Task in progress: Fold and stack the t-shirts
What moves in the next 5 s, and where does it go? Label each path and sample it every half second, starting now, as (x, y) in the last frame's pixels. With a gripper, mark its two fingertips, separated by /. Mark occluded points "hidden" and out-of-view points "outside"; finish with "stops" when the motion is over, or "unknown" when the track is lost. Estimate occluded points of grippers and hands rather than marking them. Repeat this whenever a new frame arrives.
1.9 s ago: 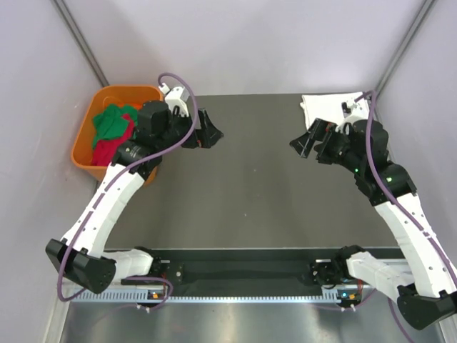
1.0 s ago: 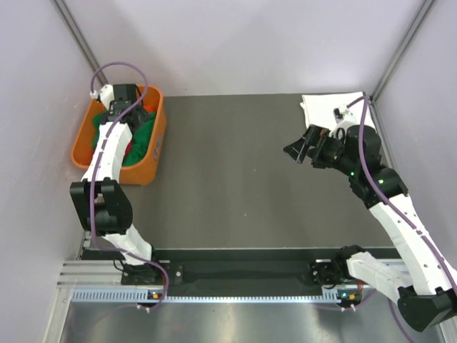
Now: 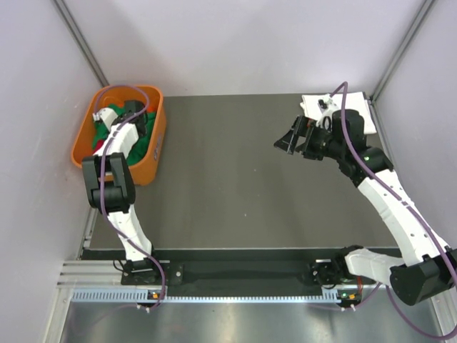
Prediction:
red t-shirt: (114, 143) (129, 129) (143, 115) (182, 86) (248, 157) (268, 182) (268, 153) (266, 137) (259, 181) (254, 181) (250, 180)
robot's left gripper: (122, 148)/(122, 148) (133, 118)/(133, 118) (150, 109)/(150, 109) (184, 59)/(184, 59) (216, 170)/(227, 168) (223, 172)/(236, 169) (247, 175)/(247, 175) (232, 112)/(232, 112) (217, 198)/(230, 197) (207, 167)/(217, 163) (200, 173)/(210, 168)
robot's right gripper: (276, 143)/(296, 148) (277, 143)/(296, 147) (278, 145)/(297, 148) (281, 144)/(300, 146) (286, 155)/(307, 161) (298, 166)/(309, 172) (294, 172)/(294, 172) (310, 107)/(310, 107) (307, 185)/(315, 190) (256, 176)/(267, 176) (254, 181)/(260, 178)

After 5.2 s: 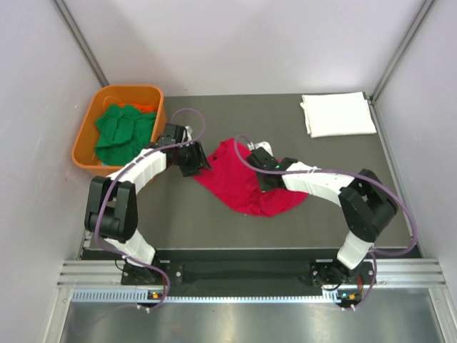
red t-shirt: (248, 180) (251, 182) (251, 183) (251, 183) (250, 185) (249, 185) (251, 180) (259, 181) (262, 191) stops
robot's left gripper: (202, 174)/(212, 169) (215, 186)/(227, 184) (216, 189)/(224, 189) (220, 191)/(220, 191) (229, 160)/(229, 160) (216, 145)/(216, 145) (210, 126)/(210, 126) (193, 157)/(193, 157) (194, 175)/(194, 175) (198, 172)/(198, 172) (200, 171)/(200, 171)
robot's right gripper: (268, 184)/(268, 184) (301, 196)/(301, 196) (308, 201)/(308, 201) (309, 201)/(310, 201) (288, 179)/(302, 181) (269, 195)/(283, 195) (299, 182)/(299, 182) (326, 195)/(335, 200) (284, 201)/(292, 208) (279, 207)/(284, 214) (285, 204)/(288, 209)

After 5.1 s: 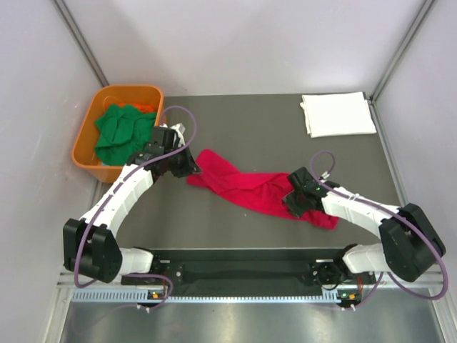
red t-shirt: (262, 191) (262, 191) (262, 184) (257, 150) (262, 140) (273, 164) (265, 145) (278, 104) (273, 157) (263, 187) (258, 199)
robot's left gripper: (200, 171)/(200, 171) (200, 171)/(200, 171) (198, 144)/(198, 144) (187, 77)/(187, 77) (153, 61)/(153, 61) (171, 63)/(171, 63) (187, 49)/(187, 49) (155, 42)/(155, 42) (129, 52)/(129, 52) (175, 64)/(175, 64) (200, 122)/(200, 122)
robot's right gripper: (285, 203)/(288, 208) (286, 206)/(287, 207) (295, 176)/(295, 176) (353, 107)/(353, 107) (398, 107)/(398, 107) (396, 111)/(396, 111) (357, 83)/(357, 83) (408, 90)/(408, 90) (455, 132)/(455, 132) (386, 120)/(386, 120) (338, 144)/(338, 144)

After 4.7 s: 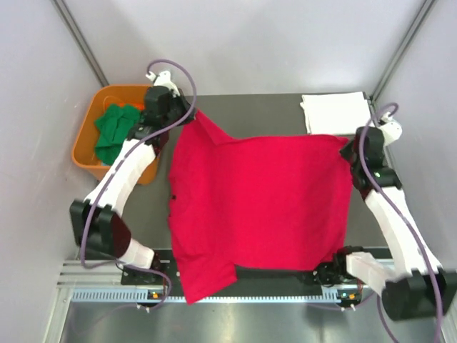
red t-shirt: (256, 202) (260, 197) (260, 194) (260, 194) (260, 195) (261, 196) (261, 199) (261, 205) stops
robot's left gripper: (194, 108)/(194, 108) (204, 117)/(204, 117) (204, 109)/(204, 109) (206, 115)/(206, 115) (206, 123)/(206, 123) (202, 132)/(202, 132) (195, 139)/(195, 139) (193, 161)/(193, 161) (190, 173)/(190, 173) (189, 184)/(189, 184) (188, 187)/(188, 187)
robot's right gripper: (350, 144)/(350, 144) (330, 139)/(330, 139) (326, 134)/(326, 134) (330, 136)/(330, 136) (327, 148)/(327, 148) (336, 154)/(336, 154) (338, 167)/(338, 167) (341, 175)/(341, 175) (342, 176)/(342, 176) (341, 179)/(341, 179) (344, 184)/(345, 185)

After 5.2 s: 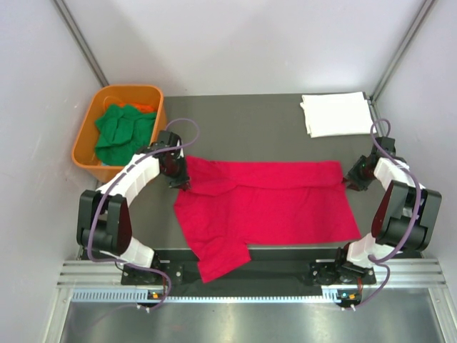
robot's left gripper: (190, 188)/(190, 188) (191, 189)/(191, 189) (191, 188)/(191, 188) (191, 188)/(191, 188) (191, 185)/(191, 185) (192, 175)/(192, 175) (192, 178)/(192, 178) stops

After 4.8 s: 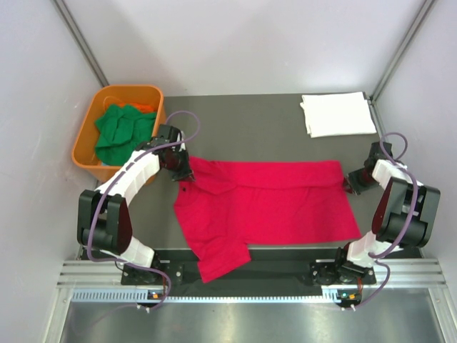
robot's left gripper: (194, 180)/(194, 180) (195, 180)/(195, 180) (195, 180)/(195, 180) (191, 165)/(191, 165) (187, 170)/(187, 170) (188, 196)/(190, 196) (197, 177)/(201, 176) (199, 186)/(203, 185) (204, 175)/(211, 172) (195, 148)/(205, 144) (202, 168)/(210, 165)
robot's right gripper: (345, 188)/(346, 190) (344, 185)/(345, 188) (345, 185)/(345, 185) (347, 185)/(347, 185) (346, 188)/(346, 188) (345, 191)/(346, 193) (330, 167)/(333, 171) (325, 168)/(328, 171) (331, 158)/(333, 161) (335, 149)/(337, 152) (339, 160)/(343, 163)

